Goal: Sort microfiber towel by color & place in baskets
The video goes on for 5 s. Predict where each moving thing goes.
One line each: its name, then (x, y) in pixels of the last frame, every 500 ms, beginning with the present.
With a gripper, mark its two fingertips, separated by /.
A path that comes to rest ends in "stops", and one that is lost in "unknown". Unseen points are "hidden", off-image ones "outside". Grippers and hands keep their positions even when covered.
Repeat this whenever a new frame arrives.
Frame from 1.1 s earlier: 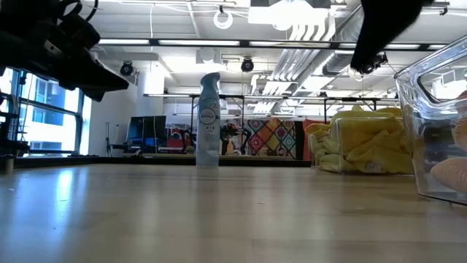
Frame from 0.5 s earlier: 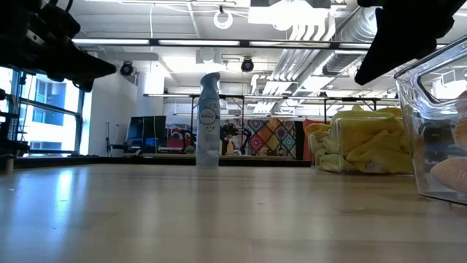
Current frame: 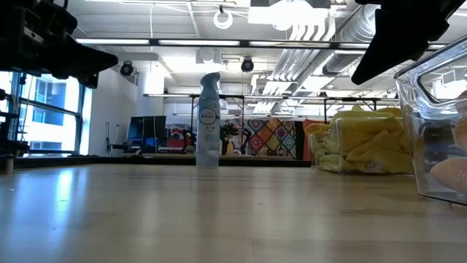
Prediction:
robot's right gripper: (354, 84)/(354, 84) (331, 107)/(331, 107) (330, 109)/(330, 109) (351, 91)/(351, 91) (365, 55)/(365, 55) (375, 63)/(375, 63) (376, 70)/(376, 70) (373, 73)/(373, 73) (374, 73)/(374, 73) (377, 83)/(377, 83) (377, 83)/(377, 83)

